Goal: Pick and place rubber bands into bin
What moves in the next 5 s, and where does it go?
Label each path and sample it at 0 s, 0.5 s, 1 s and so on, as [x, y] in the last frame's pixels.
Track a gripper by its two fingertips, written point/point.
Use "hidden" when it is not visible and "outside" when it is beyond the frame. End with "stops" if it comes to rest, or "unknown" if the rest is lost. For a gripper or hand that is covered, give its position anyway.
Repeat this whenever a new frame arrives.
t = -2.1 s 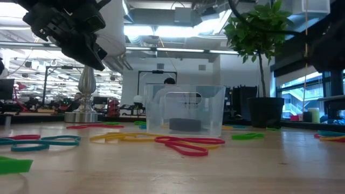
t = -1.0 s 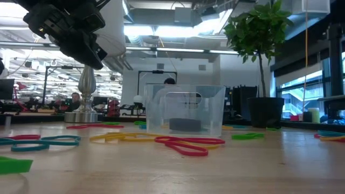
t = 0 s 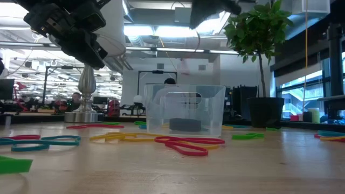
red rubber band: [189, 55] [192, 79] [194, 103] [197, 128] stops
wide black rubber band: hidden hidden hidden hidden hidden hidden hidden hidden hidden [171, 114] [173, 83]
robot's left gripper: [103, 66]/[103, 66] [103, 66]/[103, 66] [103, 66]/[103, 66] [103, 66]/[103, 66] [108, 62]/[108, 62] [144, 46]/[144, 46] [163, 73]/[164, 73] [162, 104]/[167, 104] [160, 123]/[164, 124] [163, 125]/[163, 125] [174, 85]/[174, 85]
robot's right gripper: [191, 30]/[191, 30] [188, 77]/[188, 77] [191, 96]/[193, 96] [194, 97]/[201, 96] [200, 52]/[203, 54] [255, 61]/[256, 63] [268, 82]/[268, 85] [270, 83]/[269, 86] [270, 84]/[269, 86] stops

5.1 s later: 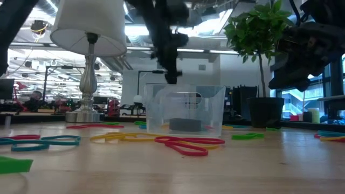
wide black rubber band: [173, 75] [189, 64] [188, 111] [190, 119] [191, 122] stops
robot's left gripper: [176, 75]/[176, 75] [191, 68]/[191, 68] [190, 115]/[190, 115] [193, 87]/[194, 86] [167, 45]/[167, 45] [100, 56]/[100, 56] [63, 58]/[63, 58] [62, 56]/[62, 56] [68, 56]/[67, 56] stops
robot's right gripper: [271, 86]/[270, 88] [269, 85]/[268, 87] [269, 85]/[268, 87] [268, 84]/[268, 86] [257, 58]/[257, 58] [231, 29]/[231, 30] [191, 29]/[192, 31] [225, 50]/[225, 51] [165, 76]/[167, 83] [258, 135]/[262, 133] [314, 113]/[311, 113]

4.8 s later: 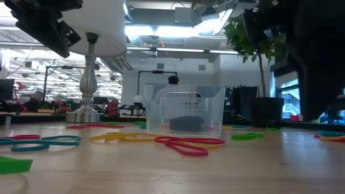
green rubber band: [248, 136] [248, 136] [248, 136] [246, 136] [233, 82] [202, 59] [185, 87] [184, 112] [189, 123] stops
robot's left gripper: [67, 56]/[67, 56] [71, 57]/[71, 57] [75, 57]/[75, 57] [81, 57]/[81, 57] [81, 57]/[81, 57] [81, 57]/[80, 57] [79, 57]/[79, 57] [78, 57]/[78, 57] [78, 55]/[78, 55] [85, 48]/[85, 48] [106, 82]/[104, 81]
robot's right gripper: [312, 124]/[309, 120] [292, 114]/[290, 114] [263, 129]/[253, 124] [263, 150]/[257, 147] [272, 101]/[271, 101] [197, 48]/[197, 48] [197, 105]/[197, 105] [191, 98]/[196, 101] [213, 68]/[214, 71] [300, 67]/[300, 67] [341, 77]/[340, 77]

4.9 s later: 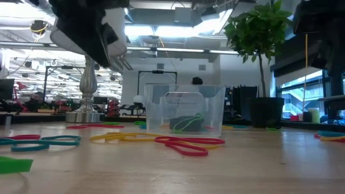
teal rubber band: [39, 142] [40, 142] [40, 142] [39, 143] [39, 143] [39, 143] [87, 107] [135, 70] [180, 54] [188, 84] [184, 112]
robot's left gripper: [108, 69]/[107, 69] [82, 133]/[78, 134] [75, 140]/[75, 140] [81, 131]/[80, 131] [59, 137]/[54, 139] [60, 146]/[59, 147] [82, 105]/[82, 105] [139, 27]/[139, 27] [186, 11]/[186, 11] [187, 51]/[187, 51] [182, 100]/[182, 100]
robot's right gripper: [340, 76]/[339, 76] [343, 88]/[342, 89] [343, 87]/[342, 87] [341, 87]/[340, 87] [340, 84]/[339, 85] [329, 82]/[328, 83] [329, 81]/[328, 82] [327, 80]/[326, 81] [313, 73]/[312, 74] [309, 86]/[308, 87] [309, 90]/[309, 91]

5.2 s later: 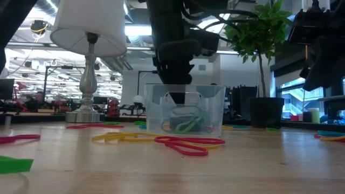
red rubber band: [17, 138] [17, 138] [17, 138] [17, 138] [17, 138] [16, 138] [18, 137] [97, 64] [174, 43] [166, 82] [174, 108]
robot's left gripper: [181, 107]/[181, 107] [184, 74]/[187, 73] [143, 34]/[144, 33] [102, 25]/[104, 24] [27, 89]/[48, 92] outside/[20, 148] [12, 134]/[12, 134] [107, 39]/[107, 39] [180, 19]/[180, 19] [176, 61]/[176, 61] [177, 87]/[177, 87]
robot's right gripper: [310, 90]/[309, 91] [310, 90]/[309, 91] [310, 91]/[310, 92] [311, 92]/[310, 92] [310, 91]/[309, 91] [308, 88]/[308, 89] [308, 88]/[307, 89] [308, 88]/[307, 89] [307, 85]/[306, 86] [304, 83]/[304, 83] [304, 97]/[303, 98]

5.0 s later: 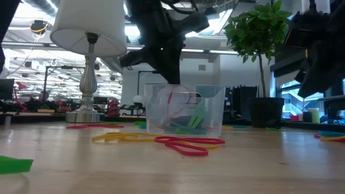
red rubber band: [174, 108] [172, 110] [175, 119] [177, 123] stops
robot's left gripper: [177, 87]/[177, 87] [169, 91]/[176, 88] [168, 94]/[175, 91] [163, 77]/[166, 76] [137, 61]/[136, 61] [105, 43]/[102, 40] [94, 38]/[90, 37] [94, 38]/[90, 36] [94, 39]/[90, 36] [94, 38]/[90, 36] [96, 36]/[92, 34]
robot's right gripper: [304, 97]/[303, 98] [305, 99]/[305, 100] [299, 93]/[299, 93] [272, 79]/[273, 80] [245, 59]/[245, 59] [309, 80]/[309, 80] outside outside outside [342, 139]/outside outside

